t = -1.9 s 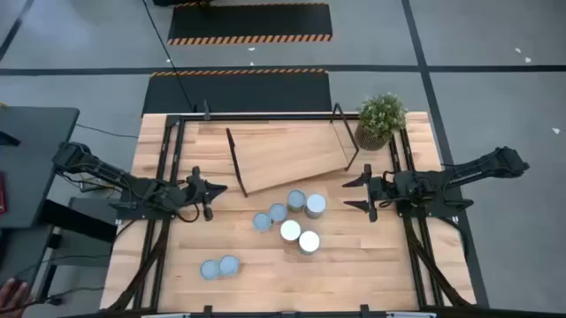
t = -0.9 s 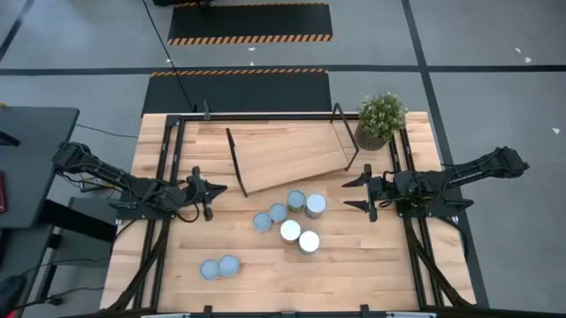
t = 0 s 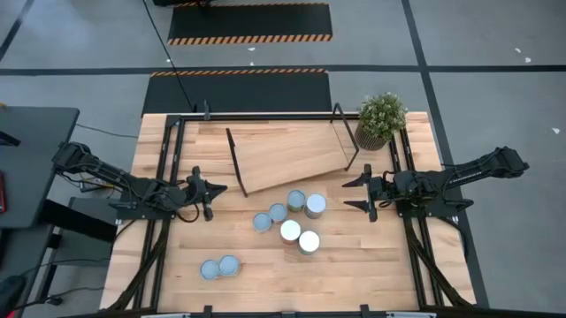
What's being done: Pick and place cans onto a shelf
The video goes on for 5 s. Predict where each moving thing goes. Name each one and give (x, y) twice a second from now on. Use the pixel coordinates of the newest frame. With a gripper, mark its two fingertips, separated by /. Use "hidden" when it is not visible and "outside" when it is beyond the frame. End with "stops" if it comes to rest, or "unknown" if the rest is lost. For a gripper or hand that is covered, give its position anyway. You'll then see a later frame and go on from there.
robot's left gripper: (227, 187)/(227, 188) (227, 187)/(227, 188) (227, 187)/(227, 188) (227, 187)/(227, 188) (227, 186)/(227, 187) (227, 183)/(227, 184) (218, 167)/(218, 167) (216, 167)/(215, 167) (216, 161)/(216, 162) (216, 151)/(222, 161) (211, 144)/(219, 155)
robot's right gripper: (343, 201)/(342, 185) (343, 201)/(342, 185) (343, 201)/(342, 185) (343, 190)/(343, 174) (342, 179)/(338, 167) (332, 171)/(330, 158) (319, 174)/(321, 162) (312, 189)/(313, 172) (321, 204)/(320, 181) (335, 213)/(332, 190) (316, 218)/(315, 195)

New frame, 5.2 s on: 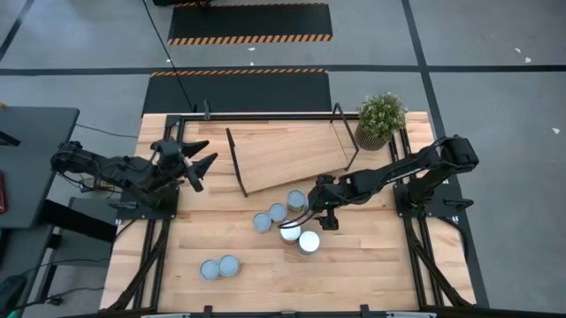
tall can with silver lid: (315, 206) (315, 198) (315, 170) (315, 137) (313, 132) stops
robot's left gripper: (210, 142)/(218, 153) (210, 143)/(216, 151) (215, 150)/(219, 157) (211, 129)/(217, 136) (208, 122)/(216, 128) (210, 123)/(218, 130) (212, 124)/(219, 132) (211, 124)/(218, 132) (215, 129)/(221, 138) (217, 133)/(224, 143) (219, 137)/(225, 147)
robot's right gripper: (315, 218)/(313, 196) (314, 210)/(313, 192) (307, 167)/(309, 149) (314, 142)/(314, 126) (310, 137)/(310, 121) (317, 136)/(319, 117) (314, 134)/(317, 113) (296, 168)/(293, 146) (296, 187)/(291, 163) (300, 193)/(294, 169) (320, 207)/(310, 184)

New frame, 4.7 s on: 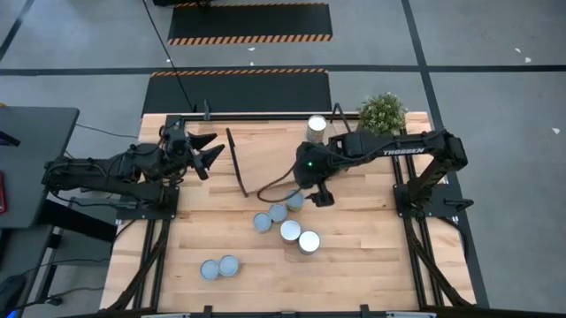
robot's left gripper: (217, 135)/(225, 145) (220, 139)/(226, 149) (224, 148)/(231, 160) (227, 154)/(233, 160) (237, 199)/(241, 204) (227, 250)/(229, 254) (207, 254)/(211, 261) (231, 231)/(238, 243) (247, 226)/(253, 237) stops
robot's right gripper: (306, 200)/(299, 176) (327, 209)/(318, 185) (352, 227)/(345, 203) (348, 244)/(342, 219) (335, 244)/(333, 218) (333, 241)/(331, 216) (328, 233)/(326, 209) (324, 237)/(322, 211) (327, 246)/(324, 220) (325, 248)/(320, 224) (315, 253)/(309, 229)

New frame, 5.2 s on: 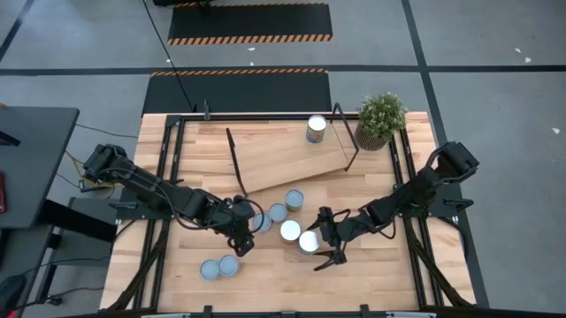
tall can with blue-green label: (309, 243) (310, 242) (317, 229) (321, 191) (319, 176) (317, 162) (316, 153) (317, 153) hidden (325, 147) (325, 147)
robot's left gripper: (248, 226)/(254, 237) (249, 227)/(255, 237) (251, 224)/(257, 234) (268, 210)/(273, 219) (275, 186)/(277, 196) (272, 185)/(274, 195) (269, 184)/(272, 194) (247, 176)/(250, 186) (241, 175)/(244, 184) (239, 185)/(242, 195) (244, 190)/(251, 205)
robot's right gripper: (313, 254)/(307, 230) (310, 253)/(305, 232) (321, 242)/(317, 223) (314, 189)/(320, 171) (305, 162)/(315, 147) (309, 158)/(322, 141) (301, 151)/(312, 131) (300, 149)/(308, 129) (310, 141)/(319, 121) (290, 163)/(296, 140) (295, 199)/(293, 175)

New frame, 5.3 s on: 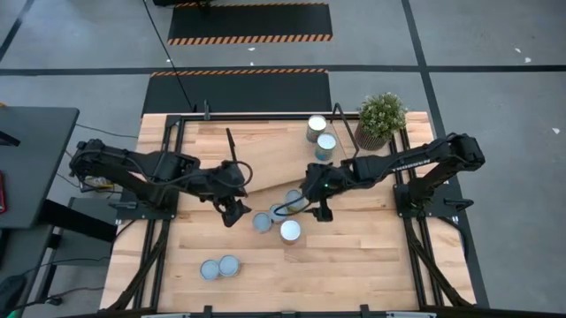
robot's left gripper: (244, 196)/(251, 211) (242, 205)/(249, 222) (244, 227)/(251, 243) (235, 243)/(242, 259) (213, 257)/(219, 274) (200, 270)/(204, 289) (187, 287)/(194, 300) (193, 276)/(203, 292) (206, 263)/(217, 282) (206, 260)/(214, 275) (201, 236)/(210, 250)
robot's right gripper: (304, 212)/(300, 188) (310, 225)/(304, 201) (311, 237)/(305, 213) (309, 249)/(305, 223) (304, 252)/(301, 225) (305, 250)/(302, 224) (305, 250)/(303, 224) (306, 251)/(303, 225) (304, 246)/(301, 220) (305, 240)/(303, 214) (307, 207)/(309, 181)

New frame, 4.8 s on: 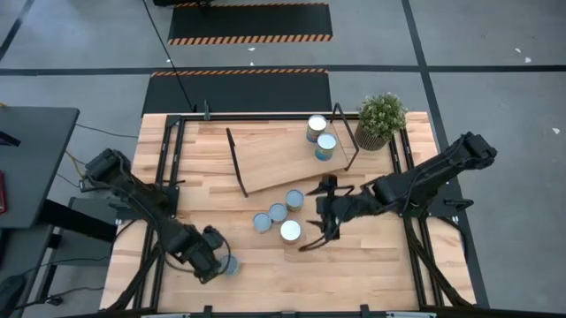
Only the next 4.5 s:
robot's left gripper: (200, 251)/(208, 267) (227, 222)/(235, 237) (272, 201)/(278, 217) (283, 163)/(291, 176) (285, 153)/(290, 166) (287, 149)/(292, 165) (282, 142)/(291, 157) (273, 161)/(281, 177) (266, 157)/(271, 169) (254, 156)/(257, 166)
robot's right gripper: (307, 220)/(306, 195) (308, 196)/(311, 171) (311, 189)/(314, 165) (324, 184)/(331, 162) (319, 167)/(330, 148) (312, 150)/(323, 132) (313, 166)/(316, 145) (318, 170)/(318, 147) (317, 173)/(316, 150) (306, 182)/(306, 160)

